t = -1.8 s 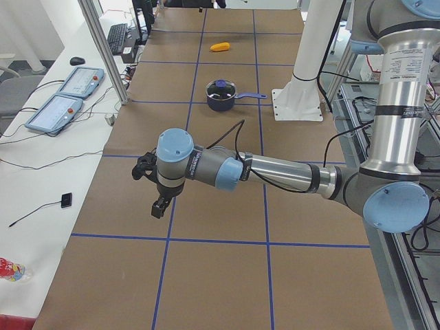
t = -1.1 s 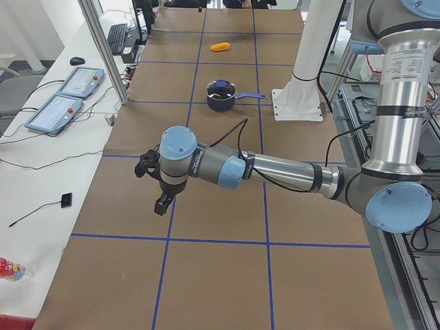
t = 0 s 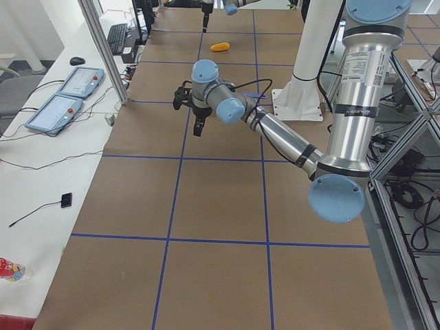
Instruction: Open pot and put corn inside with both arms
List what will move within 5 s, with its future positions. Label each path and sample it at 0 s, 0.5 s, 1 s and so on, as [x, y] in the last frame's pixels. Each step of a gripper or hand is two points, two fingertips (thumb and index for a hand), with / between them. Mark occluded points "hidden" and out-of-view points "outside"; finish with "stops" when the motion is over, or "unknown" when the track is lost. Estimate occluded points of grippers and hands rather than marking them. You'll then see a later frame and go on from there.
yellow corn cob: [220, 47] [220, 47] [220, 47] [220, 47] [220, 47] [220, 47] [217, 43] [213, 40] [210, 36] stops
human hand on the left: outside outside outside outside outside outside outside outside [374, 118]/[367, 124] [370, 125]/[363, 132] [369, 123]/[361, 126]
human hand on the right: outside outside outside outside outside outside outside outside [434, 43]/[428, 44] [434, 62]/[428, 65] [431, 70]/[424, 77]
robot's left gripper: [198, 135]/[204, 118] [217, 108]/[219, 92] [232, 93]/[233, 80] [234, 87]/[234, 75] [233, 85]/[233, 73] [230, 85]/[230, 73] [228, 86]/[228, 74] [225, 87]/[225, 75] [223, 88]/[223, 77] [221, 89]/[221, 78] [219, 90]/[220, 80]
robot's right gripper: [205, 34]/[206, 29] [215, 40]/[215, 36] [219, 44]/[219, 39] [220, 47]/[219, 41] [220, 49]/[219, 43] [220, 51]/[220, 47] [219, 52]/[218, 49] [214, 47]/[214, 45] [208, 41]/[208, 39] stops

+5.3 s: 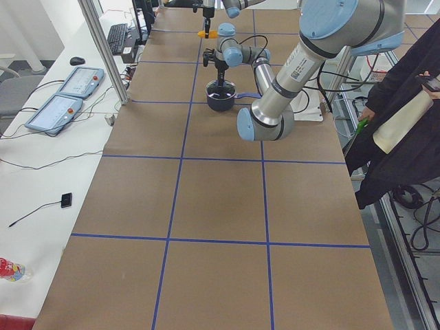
glass lid with blue knob: [221, 88] [218, 87] [216, 85] [206, 102] [195, 121] [186, 149] [185, 174] [189, 189] [196, 192] [203, 195] [204, 197]
yellow corn cob: [208, 34] [207, 34] [206, 34] [207, 39] [209, 46] [218, 55] [226, 65] [228, 72] [224, 76] [220, 79] [220, 82]
human hand on the left: [368, 121]/[360, 122] [368, 125]/[360, 126] [368, 129]/[360, 130] [368, 130]/[360, 131] [368, 130]/[360, 131] [368, 130]/[360, 131] outside outside outside outside outside
human hand on the right: [428, 76]/[422, 85] [432, 78]/[427, 86] [437, 81]/[432, 88] [437, 82]/[432, 88] [437, 82]/[432, 88] [437, 83]/[432, 90] [438, 87]/[434, 94] [439, 90]/[435, 97] [439, 90]/[435, 98] stops
robot's left gripper: [219, 89]/[220, 81] [219, 88]/[219, 80] [215, 85]/[215, 77] [203, 99]/[205, 90] [191, 120]/[196, 111] [181, 148]/[187, 138] [176, 177]/[183, 167] [184, 192]/[191, 180] [196, 194]/[202, 181] [199, 196]/[205, 183] [199, 198]/[204, 185]
robot's right gripper: [207, 39]/[207, 38] [207, 39]/[207, 37] [206, 39]/[206, 37] [203, 38]/[204, 37] [206, 50]/[208, 49] [214, 61]/[216, 59] [224, 72]/[226, 69] [226, 79]/[228, 76] [222, 82]/[224, 79] [217, 84]/[219, 81] [214, 87]/[216, 84]

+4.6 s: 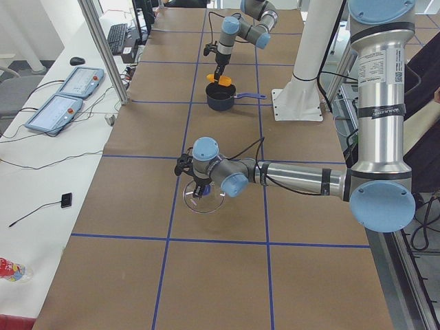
yellow corn cob: [219, 80] [221, 83] [222, 87] [221, 91] [221, 94] stops
human hand on the right: [439, 91]/[434, 98] [439, 94]/[435, 100] [439, 97]/[436, 102] [439, 97]/[435, 102] [438, 96]/[434, 102] [437, 96]/[432, 102] [438, 98]/[433, 104] [439, 101]/[436, 106] outside outside outside
robot's left gripper: [199, 196]/[205, 184] [199, 198]/[204, 186] [199, 199]/[204, 186] [199, 199]/[204, 187] [199, 200]/[205, 187] [199, 203]/[204, 190] [196, 203]/[204, 188] [194, 201]/[203, 184] [172, 214]/[184, 195] [147, 235]/[164, 214] [145, 234]/[163, 211]
robot's right gripper: [216, 85]/[218, 82] [214, 88]/[216, 85] [218, 92]/[220, 88] [220, 93]/[221, 90] [214, 90]/[218, 82] [209, 84]/[213, 77] [207, 82]/[211, 74] [200, 64]/[202, 58] [195, 40]/[194, 34] [195, 19]/[194, 14] [196, 5]/[197, 0]

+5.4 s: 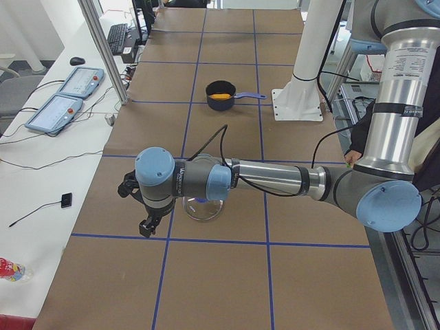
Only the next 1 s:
robot's left gripper: [152, 231]/[170, 209] [154, 232]/[172, 210] [161, 239]/[178, 216]

